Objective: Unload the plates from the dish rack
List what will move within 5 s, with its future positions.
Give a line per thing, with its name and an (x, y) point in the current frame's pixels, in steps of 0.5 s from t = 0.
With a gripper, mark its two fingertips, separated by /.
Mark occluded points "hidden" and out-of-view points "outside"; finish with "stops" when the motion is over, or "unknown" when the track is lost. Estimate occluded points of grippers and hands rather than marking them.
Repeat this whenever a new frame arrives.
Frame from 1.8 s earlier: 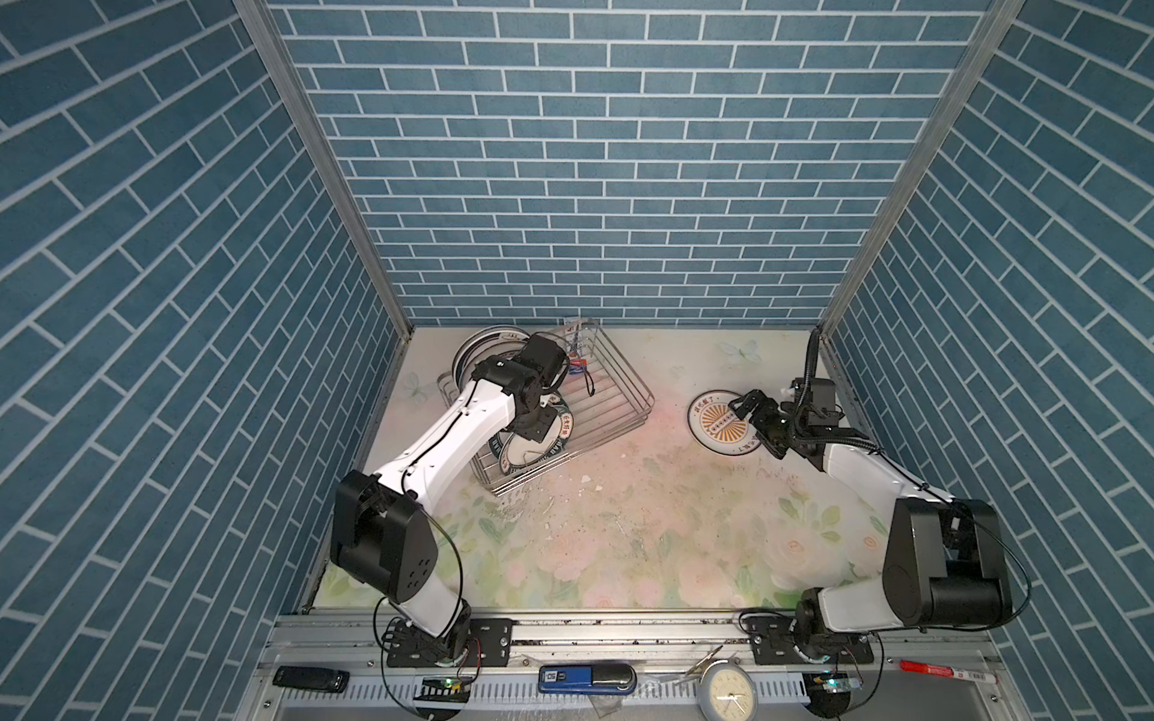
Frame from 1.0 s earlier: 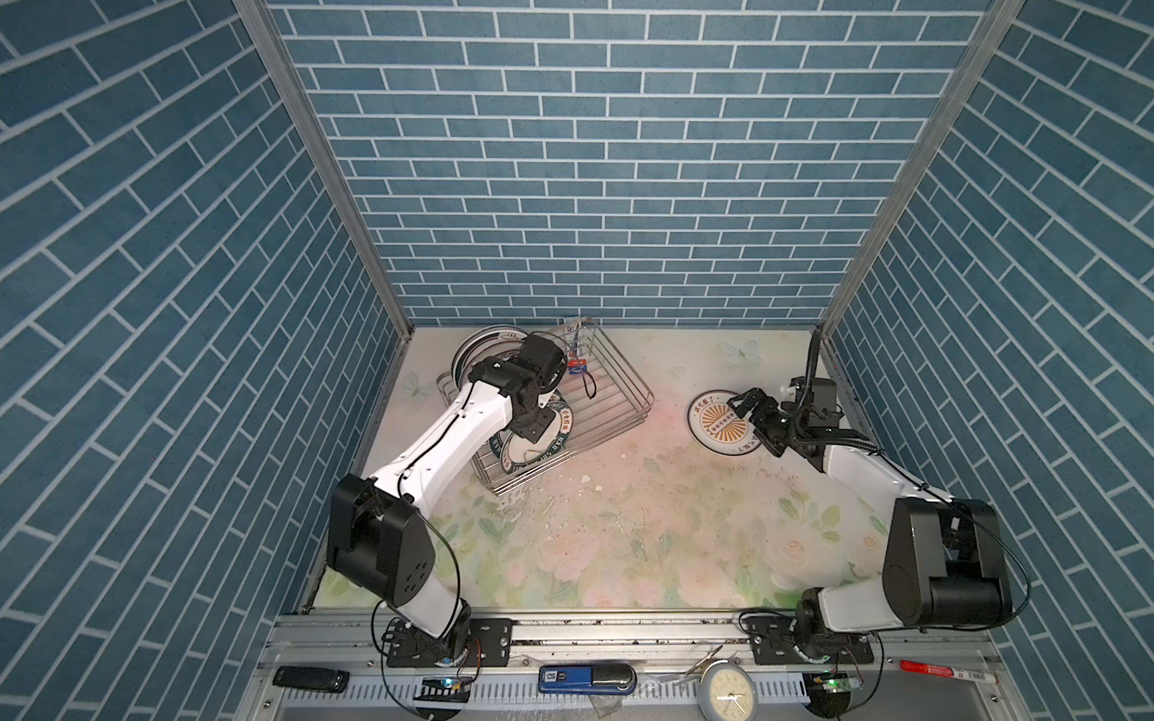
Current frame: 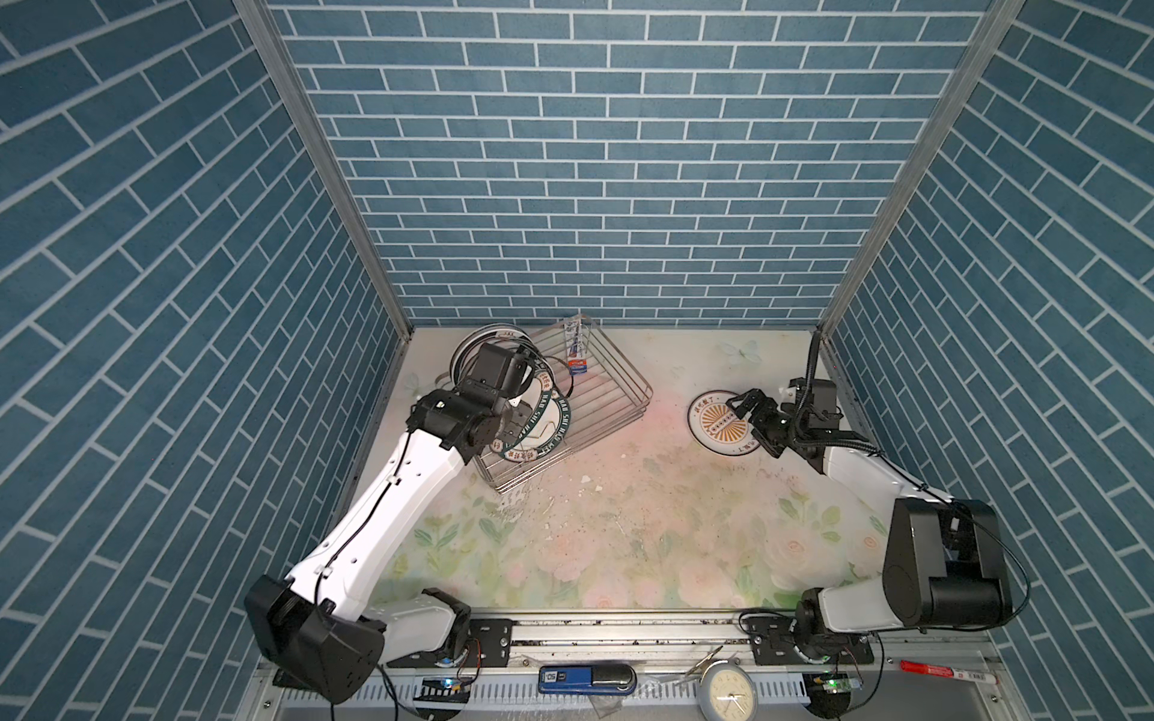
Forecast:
green-rimmed white plate: (517, 411) (562, 404) (600, 394) (618, 388) (625, 396) (627, 402) (625, 407) (633, 407) (678, 386) (713, 404) (749, 422)
left gripper: (523, 418)/(517, 413) (548, 410)/(543, 405) (573, 397)/(569, 397) (591, 389)/(588, 393) (598, 395)/(595, 399) (602, 400)/(598, 404) (607, 403)/(603, 408) (603, 400)/(597, 407) (561, 375)/(555, 388) (550, 380)/(546, 392) (540, 385)/(536, 397)
right gripper: (727, 400)/(741, 418) (721, 389)/(733, 411) (703, 386)/(714, 408) (672, 394)/(683, 413) (662, 395)/(673, 414) (654, 396)/(666, 412) (649, 399)/(658, 409) (655, 399)/(660, 404) (700, 382)/(705, 389) (726, 404)/(731, 411) (752, 427)/(758, 432)

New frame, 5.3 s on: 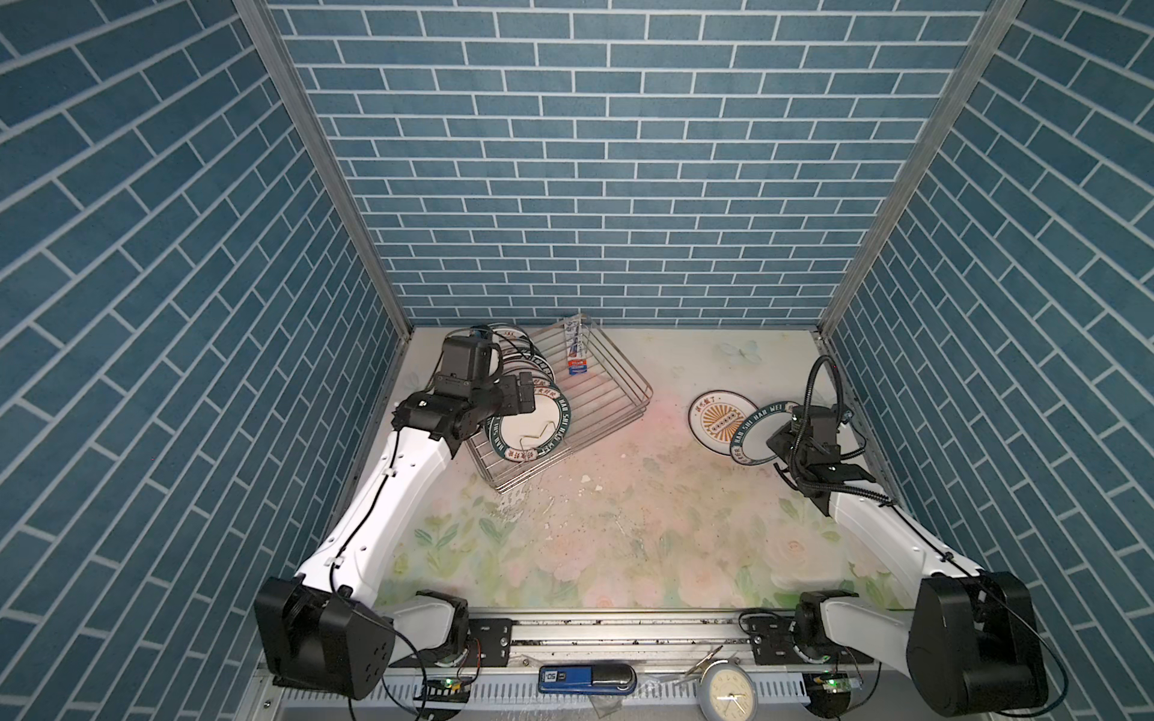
green-rimmed white plate: (770, 433) (755, 428) (744, 425) (738, 424) (732, 423) stops
left gripper: (534, 388)/(530, 400) (538, 389)/(535, 402) (540, 389)/(536, 404) (536, 389)/(532, 403) (532, 389)/(529, 402) (531, 384)/(527, 397) (534, 377)/(530, 392) (537, 379)/(533, 392) (543, 388)/(536, 397) (544, 400)/(536, 398) (545, 409)/(536, 398)
right gripper: (768, 440)/(774, 445) (762, 435)/(768, 442) (757, 432)/(762, 439) (752, 430)/(757, 437) (746, 428)/(752, 435) (742, 427)/(748, 434) (737, 424)/(746, 433) (733, 414)/(745, 427) (728, 386)/(738, 407) (720, 389)/(730, 410) (712, 391)/(723, 413)

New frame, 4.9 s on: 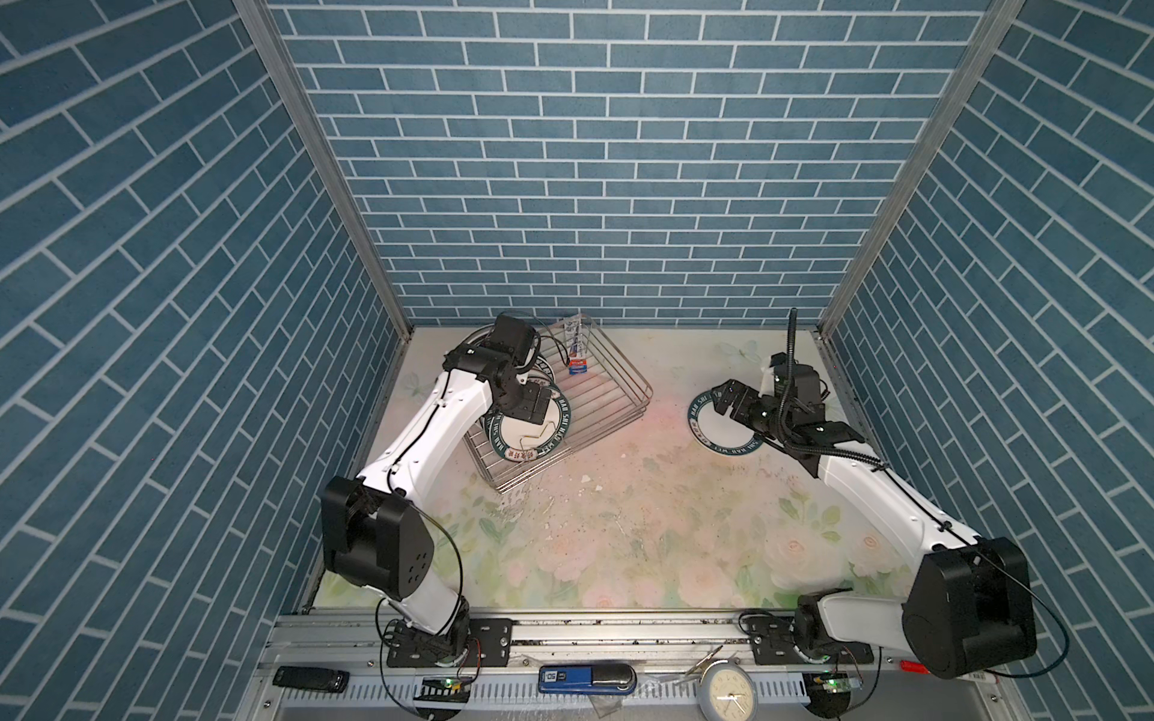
green-rimmed white plate: (530, 424) (530, 424) (531, 424) (532, 424) (533, 424) (534, 423) (534, 422) (534, 417) (529, 409) (534, 393) (571, 384)

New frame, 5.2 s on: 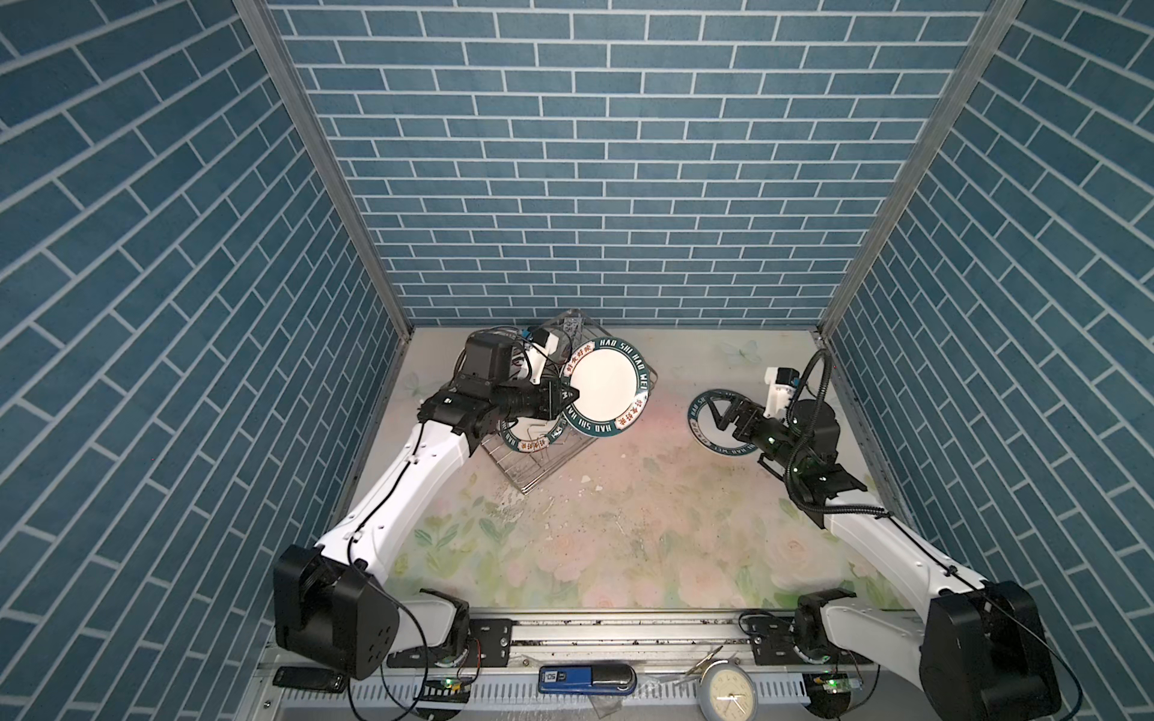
green-rimmed white plate: (602, 386) (619, 387) (631, 400) (635, 406) (635, 406) (650, 404) (710, 396) (770, 405) (776, 421) (758, 424) (742, 422)
left gripper: (579, 393)/(575, 397) (594, 394)/(590, 398) (606, 406)/(602, 409) (609, 407)/(606, 411) (609, 407)/(606, 411) (609, 402)/(603, 408) (592, 396)/(586, 405) (577, 393)/(572, 404) (574, 392)/(570, 404) (568, 390)/(564, 403) (559, 389)/(556, 401)
right gripper: (709, 402)/(721, 427) (691, 385)/(703, 411) (673, 389)/(683, 411) (658, 397)/(667, 409) (656, 398)/(662, 404) (673, 397)/(679, 404) (732, 398)/(736, 405) (778, 412)/(783, 419) (776, 429)/(782, 435) (764, 431)/(769, 437) (755, 427)/(760, 434)

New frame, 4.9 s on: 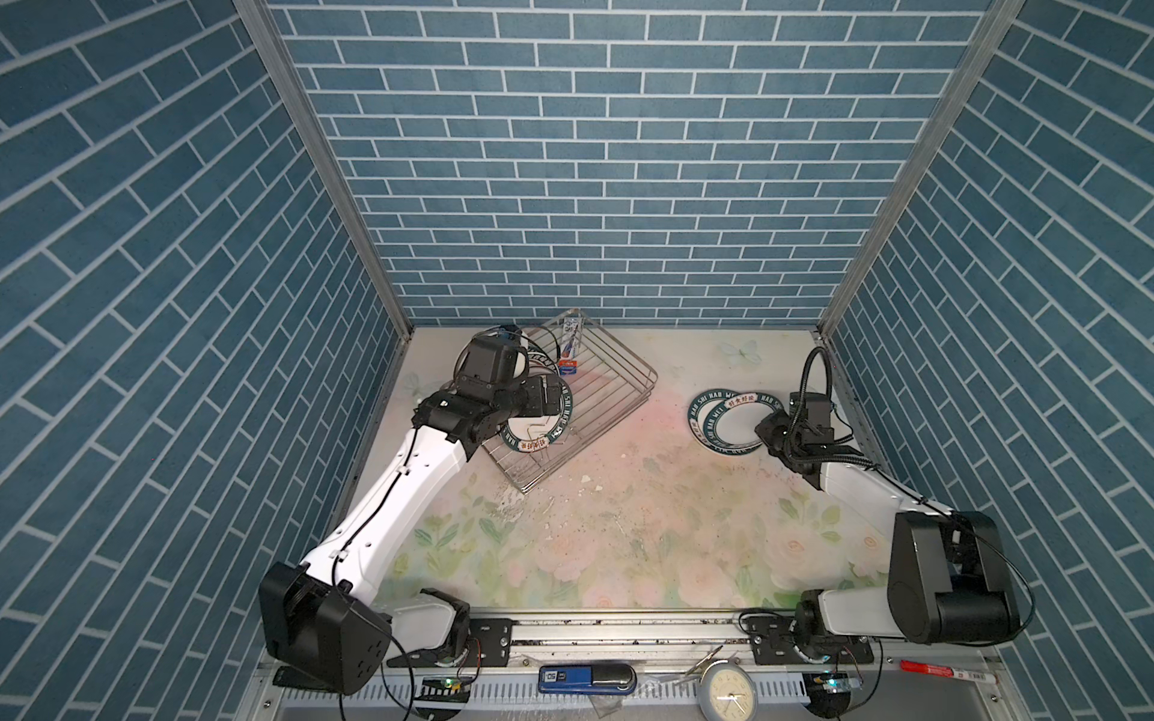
left gripper: (561, 389)/(557, 402) (554, 387)/(550, 400) (546, 385)/(543, 397) (539, 382)/(536, 395) (541, 390)/(535, 394) (542, 397)/(534, 393) (540, 400)/(531, 392) stops
right gripper: (756, 427)/(761, 434) (751, 425)/(757, 433) (746, 424)/(752, 432) (741, 422)/(748, 431) (741, 417)/(750, 429) (741, 413)/(751, 428) stops

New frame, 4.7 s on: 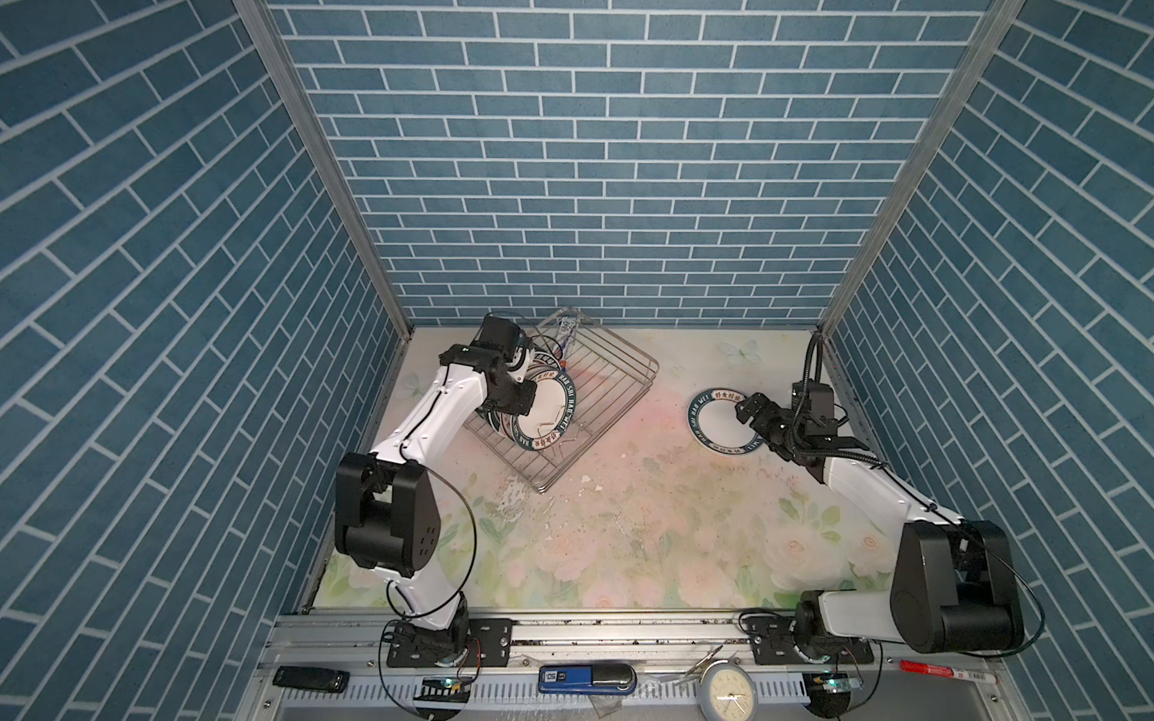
green-rimmed white plate: (543, 409) (534, 402) (549, 391) (570, 383) (600, 389) (609, 395) (627, 407) (631, 413) (629, 414) (634, 409) (695, 384)
left gripper: (532, 402)/(526, 397) (530, 402)/(525, 397) (535, 396)/(530, 391) (545, 392)/(541, 389) (573, 395)/(570, 398) (584, 398)/(581, 402) (599, 411)/(595, 414) (605, 416)/(602, 418) (606, 415)/(602, 419) (610, 411)/(603, 417) (586, 396)/(580, 404)
right gripper: (736, 407)/(748, 424) (736, 406)/(747, 424) (735, 404)/(746, 423) (726, 400)/(738, 420) (689, 389)/(703, 413) (653, 402)/(667, 422) (648, 404)/(658, 417) (649, 407)/(656, 414) (648, 407)/(653, 413) (655, 402)/(661, 408) (716, 385)/(721, 392)

